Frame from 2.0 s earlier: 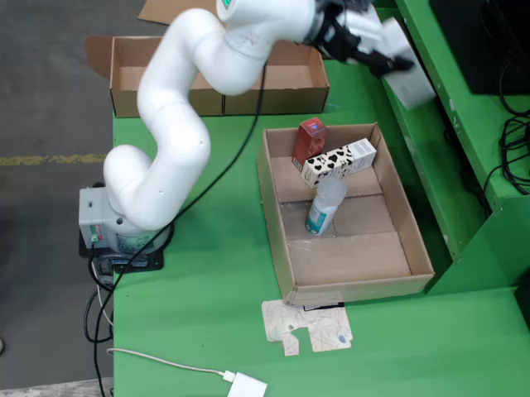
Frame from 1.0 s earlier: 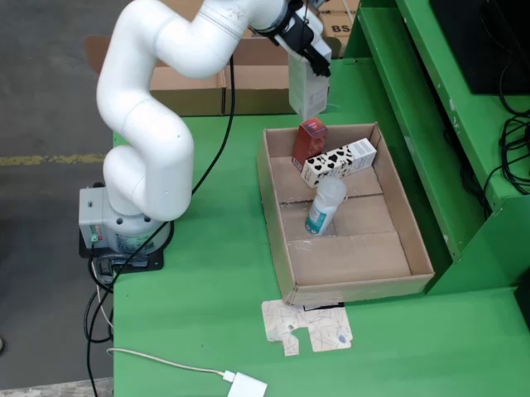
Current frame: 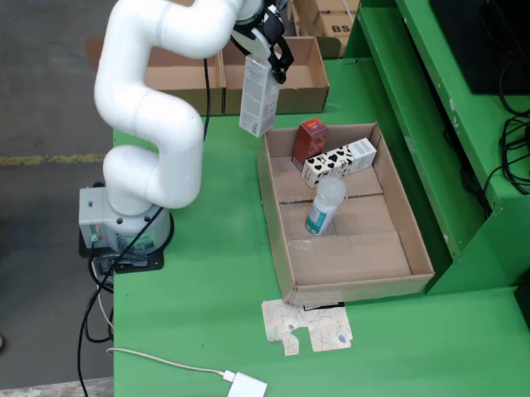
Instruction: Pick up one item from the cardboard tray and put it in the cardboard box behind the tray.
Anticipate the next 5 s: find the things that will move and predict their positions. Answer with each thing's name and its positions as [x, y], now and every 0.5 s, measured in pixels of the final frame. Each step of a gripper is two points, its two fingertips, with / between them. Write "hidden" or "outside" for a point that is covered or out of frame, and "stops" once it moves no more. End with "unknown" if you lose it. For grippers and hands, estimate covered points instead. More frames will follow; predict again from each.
white carton: [260, 95] hidden hidden hidden hidden hidden hidden [280, 27] [260, 54] [244, 68] [240, 78]
black two-finger gripper: [281, 81]/[248, 65] outside outside outside outside outside outside [296, 13]/[268, 5] [277, 41]/[247, 31] [257, 62]/[228, 52] [251, 82]/[223, 71]

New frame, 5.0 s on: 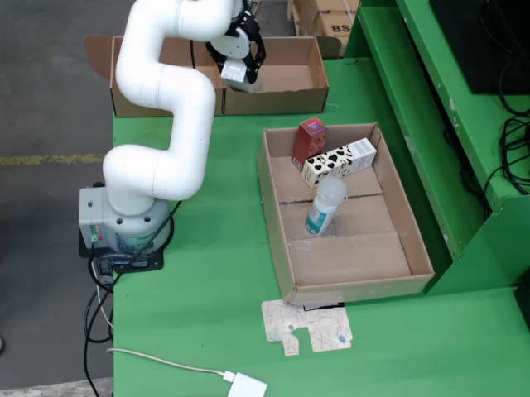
white carton: [240, 78] [240, 78] [240, 78] [240, 78] [244, 74] [249, 70] [253, 65] stops
black two-finger gripper: [251, 82]/[223, 71] [251, 82]/[223, 71] [251, 82]/[223, 71] [251, 82]/[223, 71] [256, 82]/[219, 70] [261, 81]/[215, 69] [267, 81]/[210, 67] [268, 81]/[210, 67] [268, 81]/[210, 67] [268, 81]/[210, 67] [269, 75]/[212, 62]

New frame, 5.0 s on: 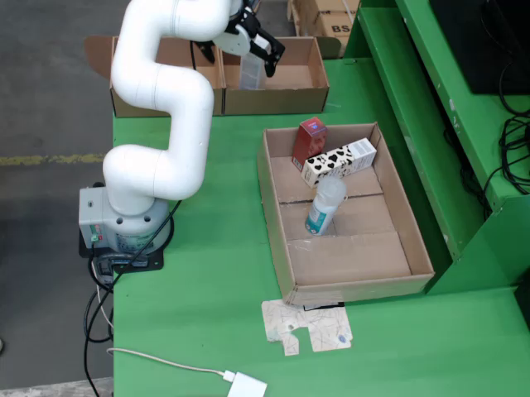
black two-finger gripper: [269, 75]/[212, 62] [276, 79]/[220, 59] [284, 100]/[233, 75] [291, 107]/[241, 77] [299, 122]/[253, 90] [314, 154]/[268, 121] [330, 186]/[285, 151] [340, 227]/[298, 186] [347, 237]/[306, 192] stops

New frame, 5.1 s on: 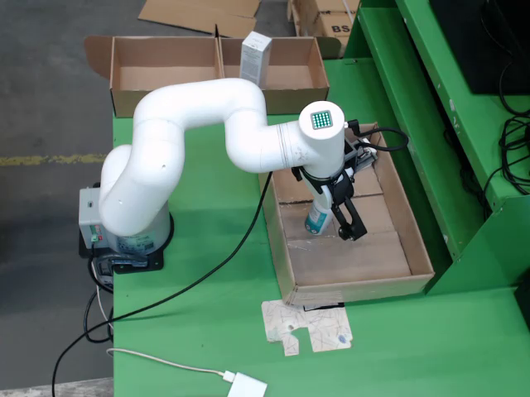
black two-finger gripper: [347, 237]/[306, 192] [347, 237]/[306, 192] [345, 229]/[302, 185] [341, 209]/[293, 167] [341, 190]/[290, 152] [343, 196]/[293, 157] [350, 209]/[299, 168] [354, 216]/[303, 174] stops

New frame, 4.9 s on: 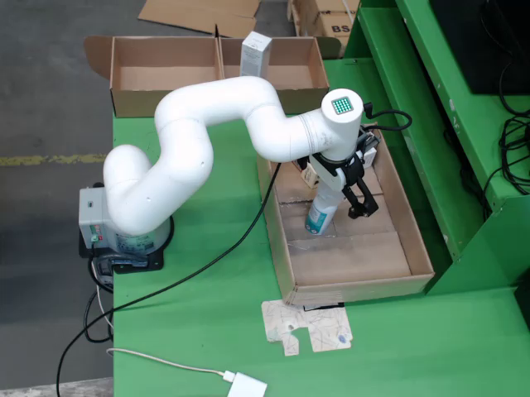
white bottle with teal label: [325, 205] [325, 204] [323, 203] [322, 202] [322, 202] [322, 202] [323, 197] [324, 189] [324, 187] [365, 165] [414, 130]
black two-finger gripper: [354, 216]/[303, 174] [344, 212]/[311, 181] [340, 209]/[314, 185] [339, 208]/[316, 187] [339, 208]/[316, 187] [338, 208]/[314, 187] [340, 200]/[316, 180] [343, 191]/[319, 170] [344, 189]/[320, 167] [382, 163]/[360, 140] [428, 121]/[411, 97]

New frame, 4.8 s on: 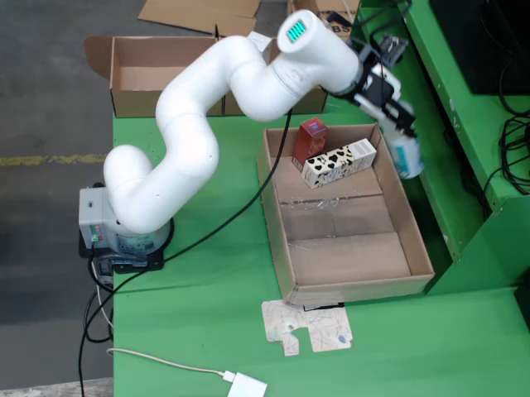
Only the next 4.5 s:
white bottle with teal label: [402, 140] [432, 115] [415, 102] [376, 73] [337, 53] [299, 45] [264, 48] [234, 56] [207, 62] [186, 66]
black two-finger gripper: [415, 135]/[397, 110] [448, 101]/[432, 79] [438, 84]/[420, 64] [399, 55]/[378, 36] [358, 33]/[334, 15] [318, 23]/[290, 8] [281, 26]/[251, 14] [251, 34]/[219, 27] [222, 41]/[190, 39] [198, 44]/[166, 49]

